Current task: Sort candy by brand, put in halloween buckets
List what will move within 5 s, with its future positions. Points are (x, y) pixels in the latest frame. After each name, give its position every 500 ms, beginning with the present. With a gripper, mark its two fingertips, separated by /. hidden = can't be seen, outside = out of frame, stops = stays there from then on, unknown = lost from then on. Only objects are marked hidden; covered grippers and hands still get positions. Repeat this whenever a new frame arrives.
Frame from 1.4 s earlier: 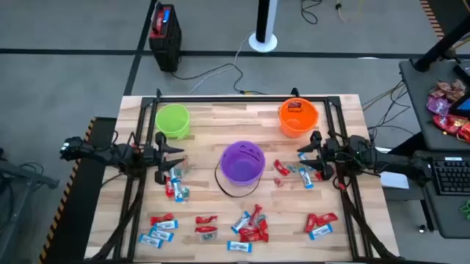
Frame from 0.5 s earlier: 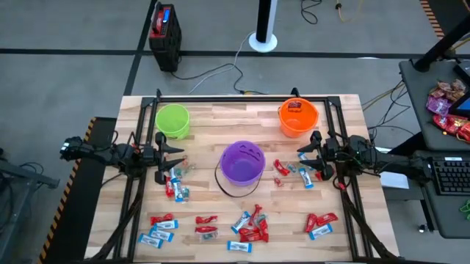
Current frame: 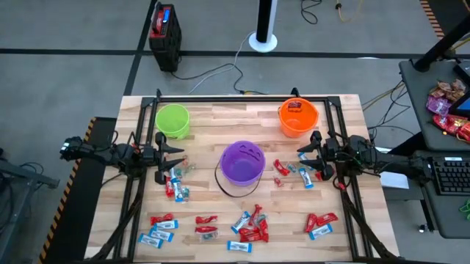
robot's left gripper: (184, 152)/(184, 160) (184, 152)/(184, 160) (184, 152)/(184, 160) (184, 152)/(184, 160) (183, 155)/(181, 159) (177, 158)/(174, 162) (181, 157)/(180, 162) (186, 160)/(185, 166) stops
robot's right gripper: (297, 163)/(294, 154) (297, 163)/(294, 154) (303, 160)/(299, 151) (285, 149)/(286, 145) (301, 150)/(307, 145) (296, 153)/(301, 146) (291, 158)/(296, 150) (286, 179)/(289, 170) (298, 185)/(305, 179) (303, 183)/(311, 178) (306, 183)/(314, 179)

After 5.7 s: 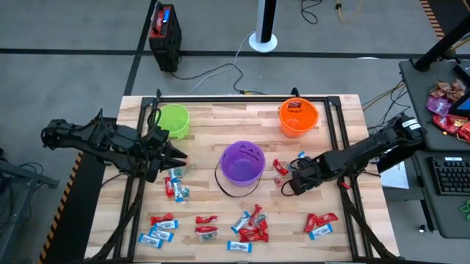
blue and white candy bar: hidden (264, 156) (238, 169) (247, 171) stops
red candy bar: (206, 219) (206, 219) (206, 219) (206, 219) (206, 219) (208, 221) (206, 219) (198, 170) (184, 106) hidden hidden
robot's left gripper: (187, 158)/(186, 164) (191, 161)/(189, 168) (195, 171)/(193, 177) (190, 211)/(190, 218) (203, 216)/(203, 224) (210, 220)/(210, 225) (208, 218)/(208, 218) (205, 162)/(205, 162) (176, 112)/(176, 112) (171, 116)/(171, 117) (172, 110)/(176, 113)
robot's right gripper: (306, 186)/(307, 186) (262, 162)/(262, 161) (246, 162)/(250, 157) (262, 147)/(266, 138) (261, 147)/(266, 138) (260, 150)/(264, 141) (260, 150)/(264, 141) (260, 136)/(264, 127) (264, 103)/(269, 97) (270, 100)/(276, 95) (279, 121)/(284, 117)

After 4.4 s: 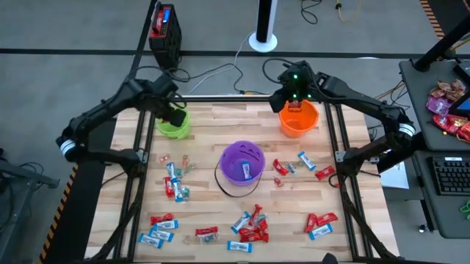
robot's left gripper: (171, 117)/(171, 117) (170, 113)/(174, 116) (188, 100)/(192, 103) (198, 110)/(201, 114) (204, 114)/(208, 118) (205, 114)/(208, 118) (205, 115)/(207, 119) (195, 147)/(197, 151) (182, 162)/(188, 166) (182, 164)/(188, 170) (185, 169)/(190, 175)
robot's right gripper: (269, 98)/(275, 94) (276, 114)/(282, 109) (295, 159)/(300, 153) (305, 171)/(305, 163) (300, 171)/(301, 163) (299, 166)/(299, 165) (295, 152)/(295, 152) (296, 114)/(297, 113) (295, 113)/(301, 108) (290, 109)/(297, 104) (290, 111)/(297, 106)

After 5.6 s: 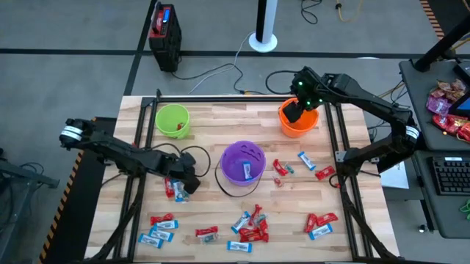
small green hard candy: hidden (206, 153) (219, 119) (226, 118) (234, 118) hidden hidden hidden (294, 125) stops
robot's left gripper: (193, 175)/(193, 176) (201, 154)/(201, 154) (218, 121)/(218, 121) (232, 121)/(232, 121) (235, 121)/(235, 121) (233, 119)/(233, 124) (199, 134)/(203, 139) (180, 137)/(187, 142) (171, 178)/(181, 180) (171, 184)/(180, 186) (176, 188)/(184, 190)
robot's right gripper: (290, 111)/(297, 106) (266, 116)/(268, 108) (238, 110)/(237, 99) (236, 121)/(234, 110) (236, 118)/(236, 118) (238, 117)/(238, 117) (295, 110)/(295, 110) (297, 112)/(300, 110) (290, 112)/(298, 106) (286, 114)/(293, 108) (286, 114)/(293, 108)

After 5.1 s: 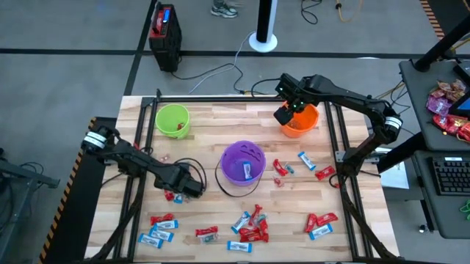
blue and white candy bar: (178, 192) (179, 191) (188, 181) (214, 140) (237, 148) (239, 166) (237, 172) stops
robot's left gripper: (176, 187)/(184, 189) (178, 188)/(180, 188) (191, 178)/(191, 178) (221, 134)/(222, 134) (240, 146)/(241, 148) (239, 148)/(241, 154) (210, 136)/(212, 143) (200, 126)/(201, 133) (204, 129)/(206, 136) (198, 134)/(200, 141) (186, 145)/(190, 150)
robot's right gripper: (286, 114)/(293, 108) (286, 114)/(293, 108) (286, 115)/(293, 108) (286, 116)/(293, 110) (288, 115)/(296, 109) (289, 122)/(298, 117) (295, 166)/(303, 159) (290, 173)/(296, 167) (291, 173)/(294, 171) (285, 167)/(286, 166) (275, 128)/(275, 128)

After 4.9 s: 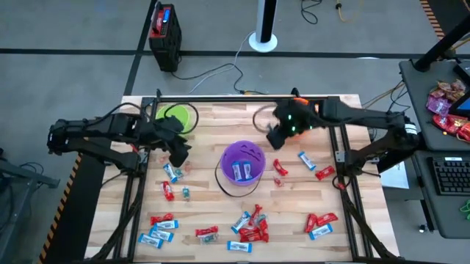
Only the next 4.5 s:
robot's left gripper: (187, 142)/(190, 147) (179, 163)/(184, 167) (176, 164)/(181, 167) (158, 182)/(166, 183) (160, 185)/(170, 186) (163, 186)/(173, 188) (156, 193)/(166, 195) (161, 194)/(171, 196) (166, 193)/(176, 193) (173, 193)/(174, 193)
robot's right gripper: (272, 132)/(272, 132) (294, 121)/(295, 121) (299, 120)/(299, 119) (297, 120)/(298, 119) (297, 116)/(297, 116) (296, 116)/(301, 112) (294, 115)/(300, 111) stops

